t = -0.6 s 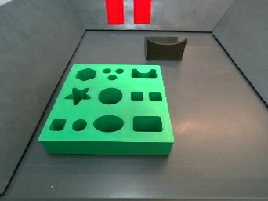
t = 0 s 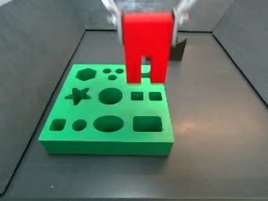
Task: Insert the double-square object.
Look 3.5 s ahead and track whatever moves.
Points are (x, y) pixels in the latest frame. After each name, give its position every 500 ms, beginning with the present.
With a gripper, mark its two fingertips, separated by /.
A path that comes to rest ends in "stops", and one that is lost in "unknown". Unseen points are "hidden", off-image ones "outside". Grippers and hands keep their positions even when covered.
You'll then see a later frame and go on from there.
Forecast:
red double-square peg: (147, 47) (149, 57) (151, 68) (150, 74) (146, 73) (146, 76) (140, 83) (135, 90)
green board with shaped holes: (110, 108) (110, 108) (110, 108) (110, 108) (110, 108) (108, 108) (102, 107) (97, 105)
gripper: (158, 39)/(133, 40) (153, 70)/(132, 70) (156, 73)/(135, 73) (161, 71)/(141, 70) (150, 69)/(131, 69) (160, 69)/(141, 69) (155, 76)/(136, 75) (143, 87)/(126, 86)

